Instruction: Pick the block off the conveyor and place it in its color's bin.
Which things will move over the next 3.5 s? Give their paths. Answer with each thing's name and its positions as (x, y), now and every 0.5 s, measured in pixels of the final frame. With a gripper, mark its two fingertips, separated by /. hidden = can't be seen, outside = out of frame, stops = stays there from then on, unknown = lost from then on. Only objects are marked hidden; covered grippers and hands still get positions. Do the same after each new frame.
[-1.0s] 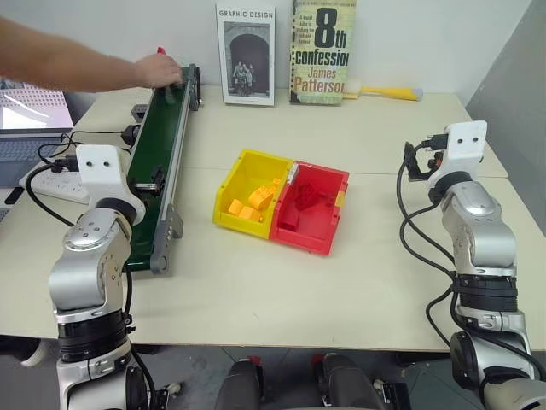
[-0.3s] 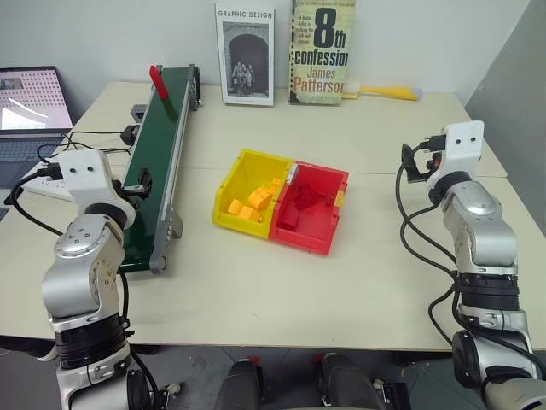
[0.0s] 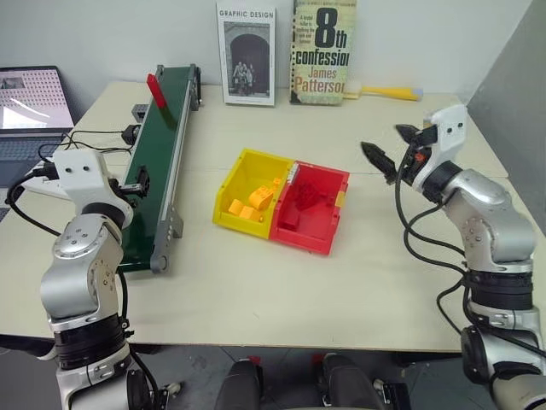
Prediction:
long red block: (157, 91) (151, 108) (144, 129) (136, 152) (127, 178) (178, 183) (268, 182) (308, 181)
left gripper: (96, 172)/(143, 167) (96, 168)/(142, 163) (96, 167)/(142, 161) (96, 167)/(142, 161) (110, 180)/(132, 174) (175, 178)/(189, 178) (277, 172)/(288, 181) (322, 165)/(333, 183)
right gripper: (361, 143)/(395, 126) (326, 168)/(342, 131) (322, 170)/(338, 132) (321, 169)/(338, 132) (321, 168)/(339, 132) (335, 183)/(353, 145) (358, 212)/(378, 172) (366, 225)/(388, 183)

